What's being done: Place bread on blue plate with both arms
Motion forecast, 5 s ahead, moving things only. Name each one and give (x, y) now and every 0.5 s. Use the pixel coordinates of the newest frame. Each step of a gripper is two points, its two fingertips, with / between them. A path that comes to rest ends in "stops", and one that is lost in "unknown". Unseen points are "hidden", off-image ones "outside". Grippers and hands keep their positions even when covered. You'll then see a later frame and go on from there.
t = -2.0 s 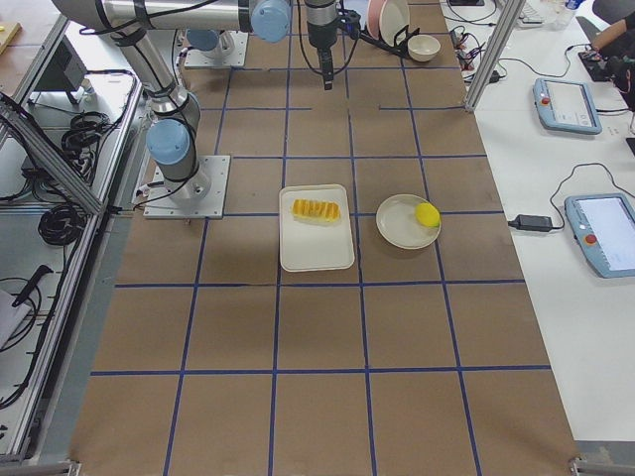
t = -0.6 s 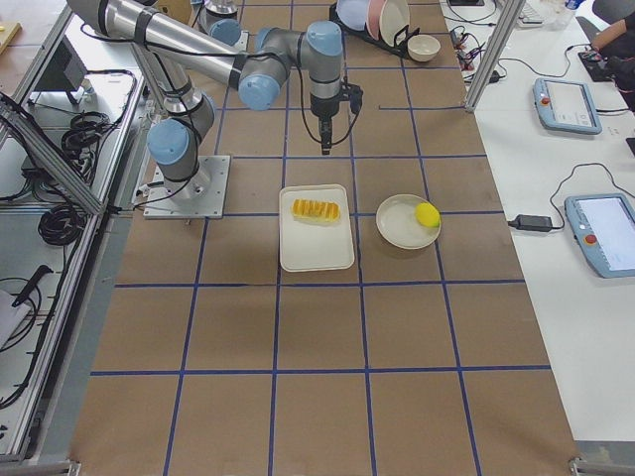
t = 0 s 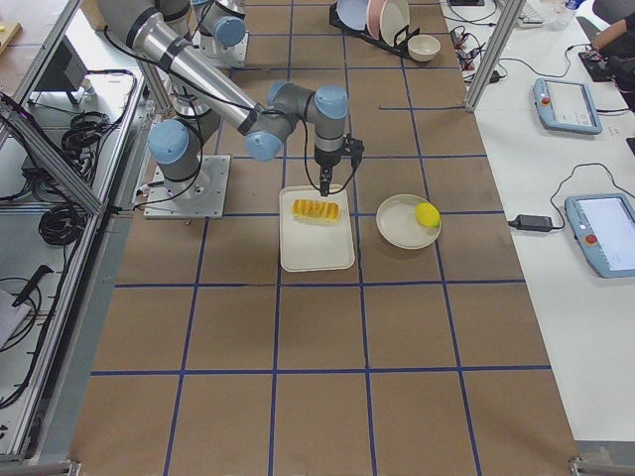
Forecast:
ridged yellow bread: (316, 209) (316, 209) (316, 206) (317, 202) (317, 195) (317, 160) (320, 133) (322, 107) (328, 94) (340, 95) (350, 95)
blue plate: (353, 11) (353, 11) (353, 9) (352, 6) (350, 4) (340, 1) (345, 34) (351, 68) (354, 89) (354, 96) (354, 101)
left gripper: (324, 195)/(324, 186) (326, 218)/(327, 208) (326, 215)/(326, 206) (324, 209)/(325, 201) (324, 200)/(324, 193) (324, 165)/(324, 158) (328, 138)/(327, 131) (331, 111)/(331, 104) (338, 96)/(337, 90) (348, 97)/(347, 91) (358, 96)/(356, 90)
right gripper: outside outside outside outside outside outside outside outside (356, 72)/(356, 68) (354, 81)/(355, 77) (353, 87)/(353, 83)

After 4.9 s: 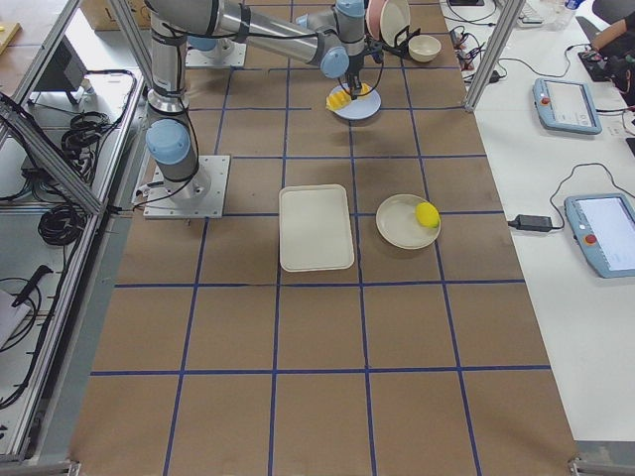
ridged yellow bread: (348, 96) (358, 92) (362, 92) (361, 95) (359, 98) stops
left gripper: (356, 97)/(354, 91) (366, 93)/(363, 87) (369, 94)/(366, 88) (368, 96)/(365, 89) (366, 98)/(364, 91) (369, 95)/(367, 88) (381, 80)/(380, 73) (369, 89)/(368, 82) (357, 98)/(357, 91) (351, 96)/(351, 89) (348, 87)/(348, 80)

